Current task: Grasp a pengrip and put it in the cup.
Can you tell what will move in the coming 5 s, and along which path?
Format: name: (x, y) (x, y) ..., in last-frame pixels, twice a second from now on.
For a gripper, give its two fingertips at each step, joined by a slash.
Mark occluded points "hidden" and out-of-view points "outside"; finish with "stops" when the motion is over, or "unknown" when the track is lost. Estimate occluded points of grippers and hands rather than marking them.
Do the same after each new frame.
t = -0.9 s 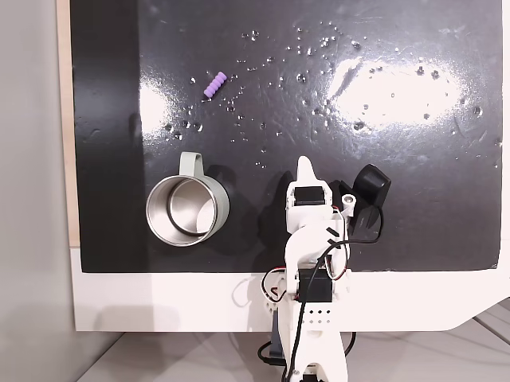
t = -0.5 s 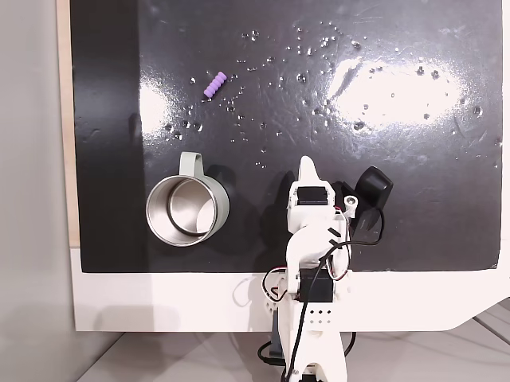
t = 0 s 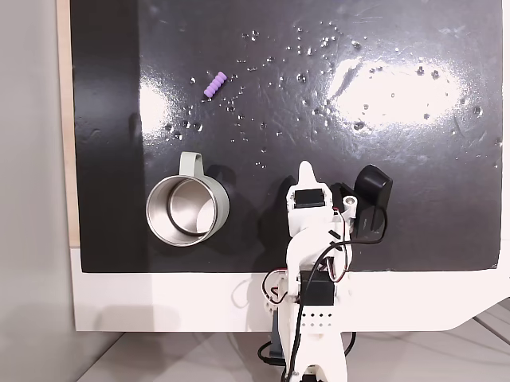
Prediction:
gripper: (307, 169)/(307, 169) (285, 147)/(284, 143) (264, 124)/(255, 99) (254, 108)/(245, 82) (240, 92)/(230, 65) (236, 94)/(224, 70) (222, 93)/(208, 71) (228, 107)/(227, 105) (228, 101)/(228, 101) (236, 83)/(235, 82) (217, 146)/(217, 146)

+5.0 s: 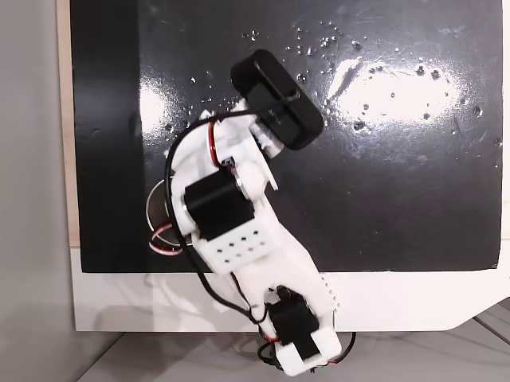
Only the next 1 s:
gripper: (217, 146)/(217, 146) (197, 201)/(197, 201) (189, 210)/(178, 203)

